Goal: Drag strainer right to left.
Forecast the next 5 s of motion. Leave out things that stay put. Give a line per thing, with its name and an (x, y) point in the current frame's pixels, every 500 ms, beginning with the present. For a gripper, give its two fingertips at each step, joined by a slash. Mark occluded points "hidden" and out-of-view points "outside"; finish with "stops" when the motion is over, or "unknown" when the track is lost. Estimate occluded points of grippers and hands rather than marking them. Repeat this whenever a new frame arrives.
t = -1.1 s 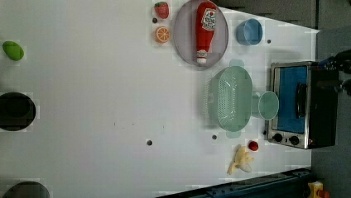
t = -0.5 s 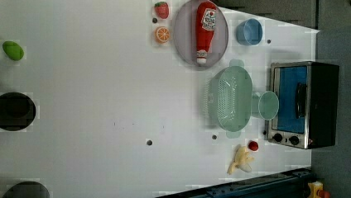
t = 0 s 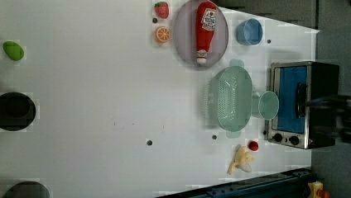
green oval strainer: (230, 99) (230, 99) (231, 100) (232, 102) (229, 102) (221, 103) (203, 106) (188, 104) (175, 99) (159, 101) (148, 101)
black robot gripper: (303, 104)/(310, 129) (267, 99)/(273, 122) (235, 96)/(240, 119) (219, 102)/(220, 124) (216, 97)/(215, 121) (206, 99)/(204, 122) (185, 101)/(182, 126) (169, 99)/(165, 125) (155, 92)/(151, 119) (137, 94)/(134, 122) (125, 96)/(123, 124)

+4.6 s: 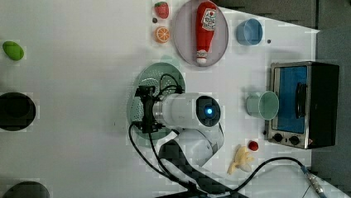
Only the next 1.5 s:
green oval strainer: (156, 101) (145, 102) (143, 102) (141, 102)
black robot gripper: (135, 95)/(132, 123) (122, 97)/(121, 125) (141, 95)/(144, 123) (154, 94)/(161, 123)

